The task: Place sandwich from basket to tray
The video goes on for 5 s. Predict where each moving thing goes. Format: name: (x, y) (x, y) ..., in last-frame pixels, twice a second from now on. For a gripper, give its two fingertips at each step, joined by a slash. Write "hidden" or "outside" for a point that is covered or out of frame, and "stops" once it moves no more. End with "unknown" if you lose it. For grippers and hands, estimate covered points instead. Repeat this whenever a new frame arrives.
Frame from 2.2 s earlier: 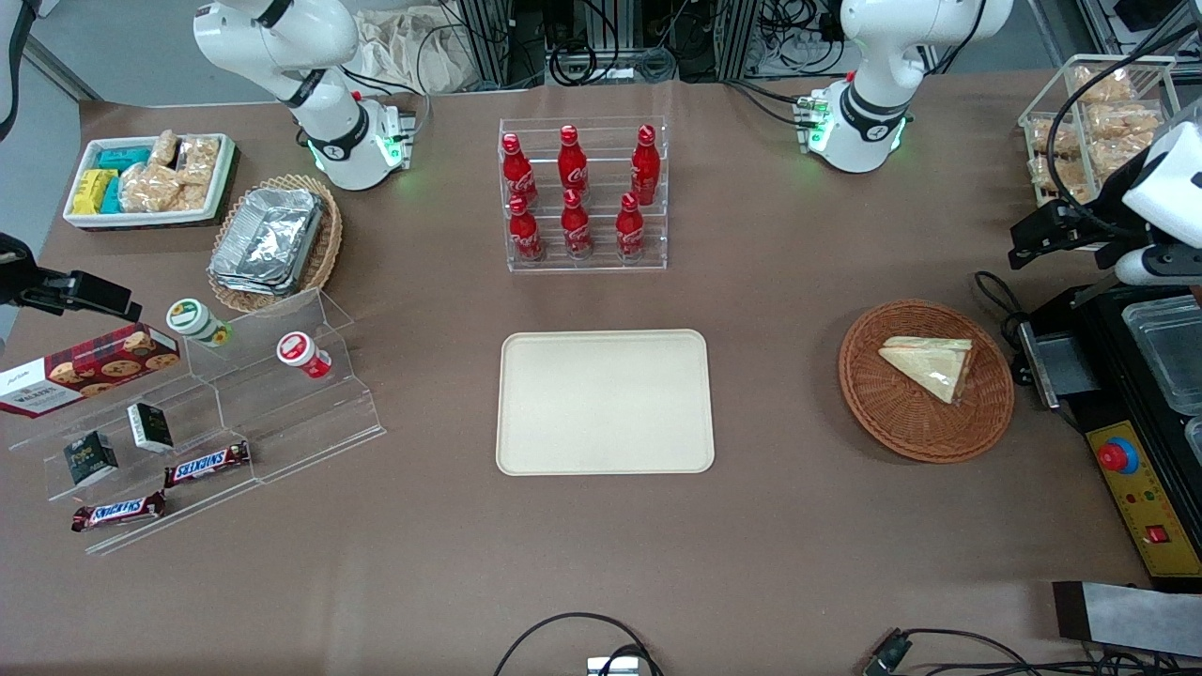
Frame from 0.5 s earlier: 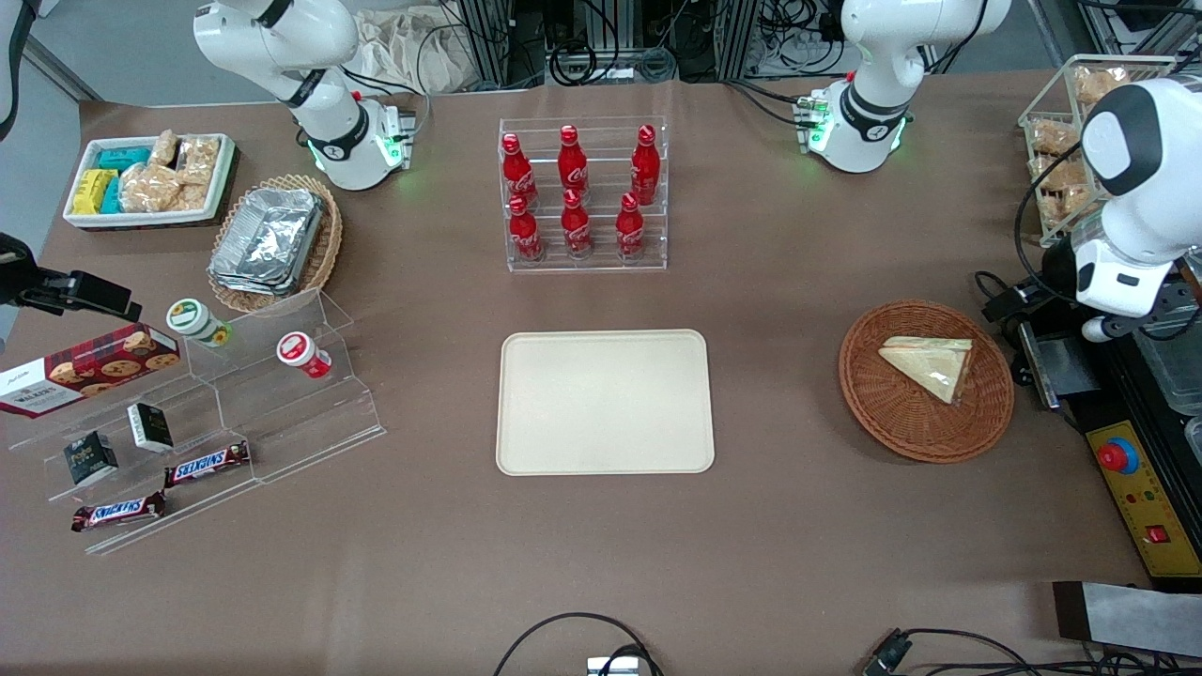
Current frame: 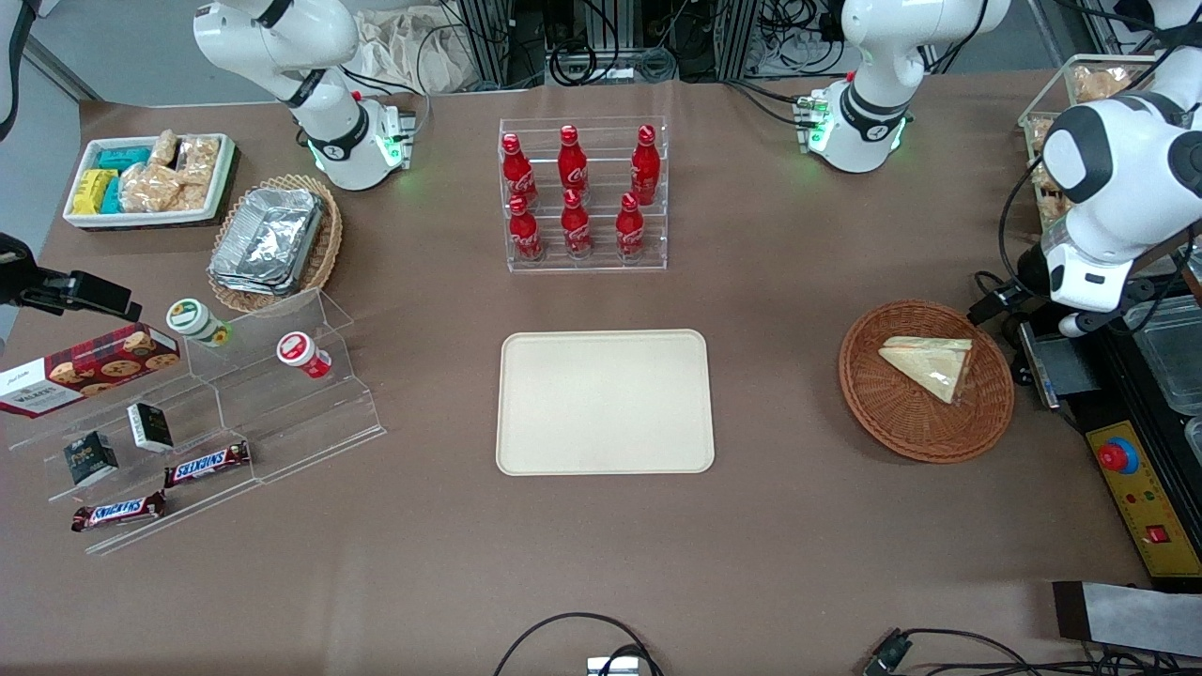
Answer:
triangular sandwich: (932, 364) (932, 364) (932, 364) (932, 364) (932, 364) (932, 365) (932, 370) (926, 351) (896, 334) (838, 321) (787, 332)
gripper: (973, 320)/(1015, 295) (964, 331)/(999, 304) (960, 349)/(989, 321) (955, 361)/(980, 332) (943, 368)/(967, 339) (947, 363)/(957, 352) (948, 369)/(956, 361) (940, 353)/(948, 348) (912, 328)/(922, 327) (844, 308)/(855, 309) (784, 316)/(795, 316)

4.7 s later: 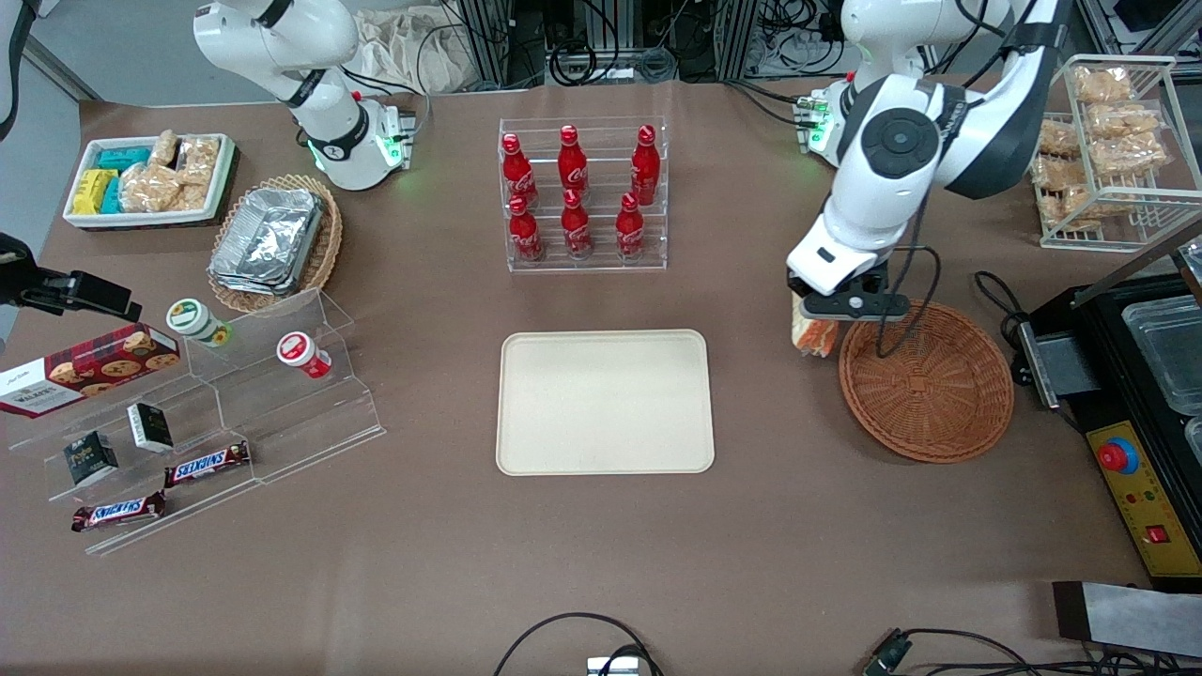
triangular sandwich: (815, 321) (762, 341) (724, 359) (701, 361) (683, 364) (680, 370) stops
gripper: (817, 307)/(827, 307) (761, 328)/(771, 328) (724, 349)/(734, 349) (684, 354)/(695, 354) (674, 364)/(685, 364) (673, 374)/(683, 374) (664, 375)/(690, 375) (662, 387)/(706, 385) (694, 408)/(748, 398) (763, 406)/(824, 387) (858, 388)/(927, 370)

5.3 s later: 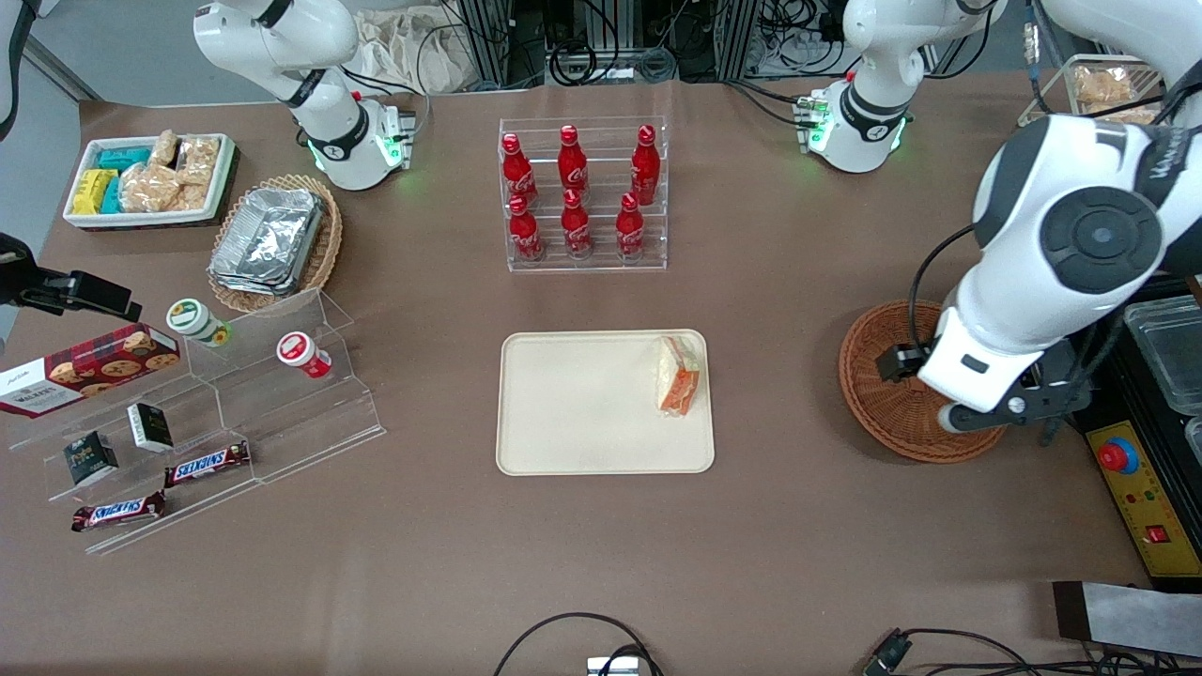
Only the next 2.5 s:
gripper: (900, 375)/(973, 359) (944, 362)/(1022, 350) (996, 348)/(1077, 340) (1041, 306)/(1128, 303) (1054, 249)/(1142, 247) (1045, 243)/(1131, 242)

